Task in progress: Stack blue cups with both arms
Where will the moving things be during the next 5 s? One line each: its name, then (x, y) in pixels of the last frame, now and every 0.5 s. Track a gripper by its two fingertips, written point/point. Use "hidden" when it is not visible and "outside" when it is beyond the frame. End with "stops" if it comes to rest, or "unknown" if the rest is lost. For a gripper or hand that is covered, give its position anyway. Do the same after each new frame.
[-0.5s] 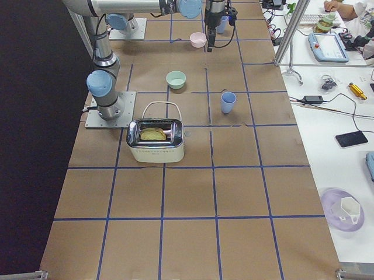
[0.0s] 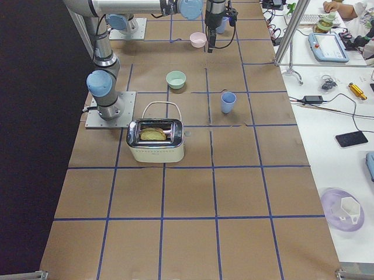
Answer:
blue cup: (228, 102) (228, 102) (228, 102) (228, 102) (228, 102) (228, 102) (228, 102) (226, 99) (221, 90) (217, 81) (213, 73)
blue cup: (221, 24) (221, 24) (221, 24) (221, 24) (221, 24) (221, 24) (221, 24) (222, 27) (223, 38) (225, 48) (226, 57)
left gripper: (210, 53)/(210, 50) (218, 66)/(218, 62) (225, 80)/(225, 75) (231, 96)/(230, 91) (231, 104)/(230, 99) (231, 110)/(230, 105) (230, 112)/(230, 108) (228, 105)/(228, 102) (224, 95)/(224, 93) (219, 85)/(219, 83) (215, 76)/(215, 75)
right gripper: outside outside outside outside outside outside (223, 27)/(223, 24) (223, 28)/(223, 27) (224, 38)/(224, 36) (225, 48)/(225, 46) (226, 56)/(226, 54)

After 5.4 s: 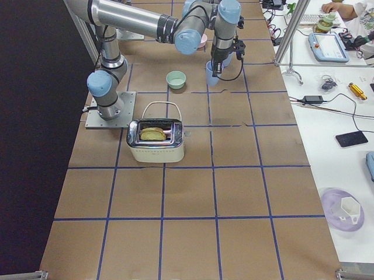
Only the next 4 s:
blue cup: (213, 73) (218, 61) (224, 50) (230, 39) (230, 41) (229, 47) (228, 51) stops
left gripper: (215, 76)/(215, 75) (220, 64)/(220, 62) (225, 52)/(225, 50) (229, 39)/(229, 38) (229, 41)/(229, 40) (228, 46)/(228, 44) (229, 49)/(229, 46) (228, 47)/(228, 43) (222, 42)/(222, 39)

